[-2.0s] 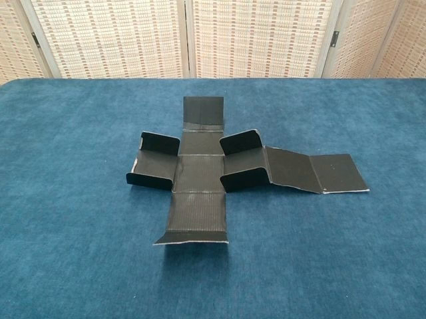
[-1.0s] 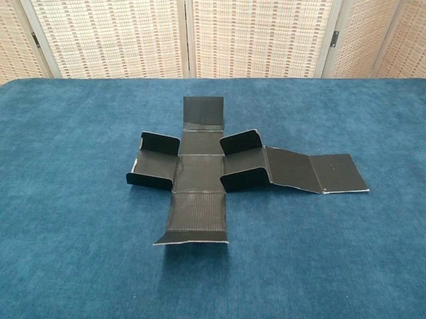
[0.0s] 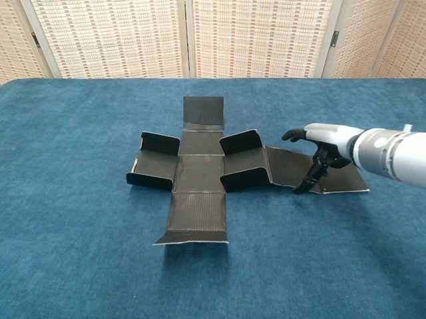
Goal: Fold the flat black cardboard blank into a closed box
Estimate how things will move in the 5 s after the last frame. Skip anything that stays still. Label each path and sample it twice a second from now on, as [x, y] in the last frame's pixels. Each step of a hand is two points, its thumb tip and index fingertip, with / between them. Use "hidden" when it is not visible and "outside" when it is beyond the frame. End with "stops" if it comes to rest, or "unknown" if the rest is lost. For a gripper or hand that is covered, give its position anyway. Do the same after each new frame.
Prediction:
black cardboard box: [226, 173] [225, 173] [222, 172] [210, 181] [200, 184] [188, 190] [193, 189] [194, 186] [193, 183] [184, 180] [173, 177]
left robot hand: outside outside outside [45, 166]/[73, 106] [83, 185]/[107, 128] [99, 191]/[125, 132] [126, 181]/[146, 116] [144, 191]/[170, 126] [149, 207]/[174, 147] [147, 212]/[165, 155] [139, 207]/[154, 154]
right robot hand: [294, 192]/[283, 138] [286, 195]/[276, 144] [278, 190]/[270, 146] [266, 191]/[254, 142] [259, 187]/[242, 137] [256, 189]/[236, 139] [254, 181]/[230, 133] [250, 168]/[206, 128] [238, 157]/[182, 126] [231, 151]/[170, 116] [235, 146]/[173, 89]

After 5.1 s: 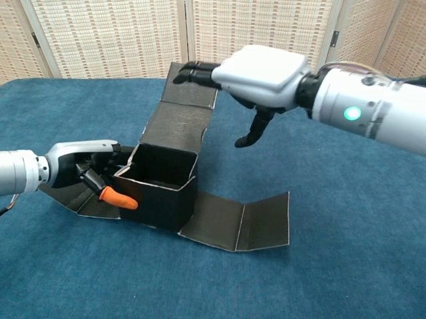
black cardboard box: [170, 177] [148, 128] [135, 89] [140, 96] [148, 116] [155, 135] [166, 170] [168, 181] [168, 182] stops
left robot hand: [136, 205]/[150, 154] [117, 146]/[131, 121] [113, 94]/[130, 90] [118, 104]/[133, 95] [125, 129]/[138, 109] [133, 155]/[148, 122] [148, 197]/[162, 147] [149, 215]/[167, 157] [148, 219]/[168, 158] [151, 218]/[169, 160] [153, 216]/[170, 160]
right robot hand: [236, 144]/[174, 82] [325, 91]/[356, 66] [316, 90]/[353, 72] [223, 70]/[263, 47] [199, 76]/[238, 46] [198, 117]/[217, 78] [206, 169]/[179, 126] [208, 195]/[179, 166] [206, 199]/[180, 174] [207, 202]/[180, 179] [211, 206]/[185, 185]

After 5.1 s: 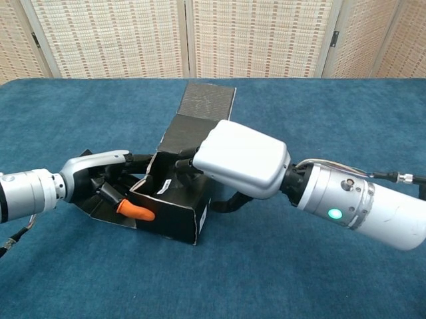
black cardboard box: [172, 183] [174, 183] [174, 182] [176, 180] [179, 180] [176, 182] [174, 182] [174, 182] [170, 178] [177, 149] [190, 115]
left robot hand: [154, 216]/[170, 160] [156, 215]/[171, 160] [156, 214]/[170, 161] [156, 214]/[169, 161] [154, 213]/[166, 158] [142, 205]/[157, 139] [121, 187]/[141, 114] [109, 176]/[129, 101] [100, 173]/[121, 100] [90, 151]/[108, 86] [100, 154]/[114, 111]
right robot hand: [211, 206]/[186, 185] [209, 203]/[186, 182] [211, 207]/[187, 187] [215, 206]/[191, 186] [224, 199]/[183, 165] [245, 194]/[194, 125] [259, 209]/[244, 127] [221, 232]/[230, 163] [188, 226]/[211, 164] [185, 188]/[211, 142] [199, 148]/[224, 117]

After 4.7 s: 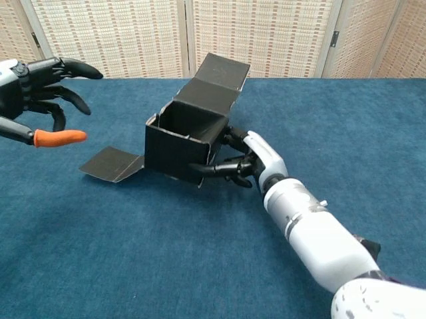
black cardboard box: [184, 132] [195, 104] [198, 104] [189, 133] [181, 149] [181, 157] [180, 168] [178, 166] [180, 156] [176, 153] [176, 156]
left robot hand: [86, 136]/[102, 76] [109, 165]/[122, 134] [124, 154]/[137, 136] [131, 123]/[150, 101] [138, 137]/[165, 120] [145, 161]/[171, 162] [142, 186]/[167, 189] [139, 184]/[162, 189] [136, 183]/[172, 161] [124, 167]/[168, 116] [117, 179]/[147, 110]
right robot hand: [189, 167]/[214, 130] [206, 135]/[230, 108] [213, 136]/[235, 110] [205, 171]/[225, 133] [197, 192]/[212, 143] [197, 208]/[209, 151] [198, 219]/[206, 161] [197, 216]/[205, 159] [199, 203]/[208, 151] [190, 195]/[201, 146] [196, 213]/[200, 152]

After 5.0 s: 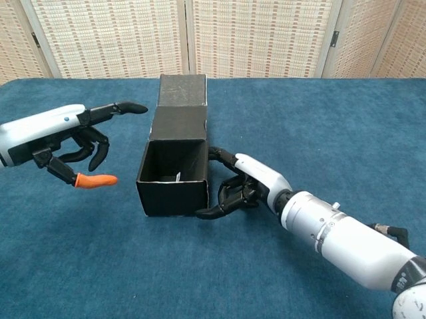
black cardboard box: [176, 156] [178, 160] [178, 160] [177, 159] [180, 153] [179, 136] [185, 140] [173, 161] [166, 175] [169, 176] [170, 169]
left robot hand: [117, 179]/[147, 110] [117, 191]/[136, 138] [137, 195]/[152, 145] [151, 200]/[163, 153] [155, 190]/[163, 145] [150, 183]/[158, 131] [154, 196]/[164, 140] [154, 194]/[157, 144] [149, 198]/[151, 144] [123, 202]/[140, 140] [78, 188]/[105, 121]
right robot hand: [196, 213]/[200, 152] [209, 217]/[213, 150] [238, 160]/[246, 97] [253, 132]/[264, 72] [250, 144]/[264, 94] [221, 129]/[238, 93] [208, 104]/[210, 64] [183, 142]/[179, 86] [172, 170]/[160, 102] [179, 179]/[158, 115] [183, 182]/[171, 149]

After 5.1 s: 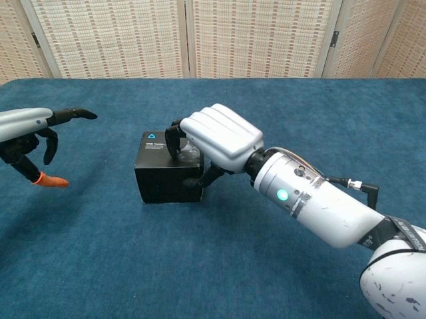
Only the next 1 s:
black cardboard box: [170, 167] [180, 165] [180, 165]
left robot hand: [68, 184]/[97, 117] [44, 176]/[71, 108] outside
right robot hand: [184, 183]/[174, 157] [196, 150]/[166, 106] [306, 121]/[284, 42]

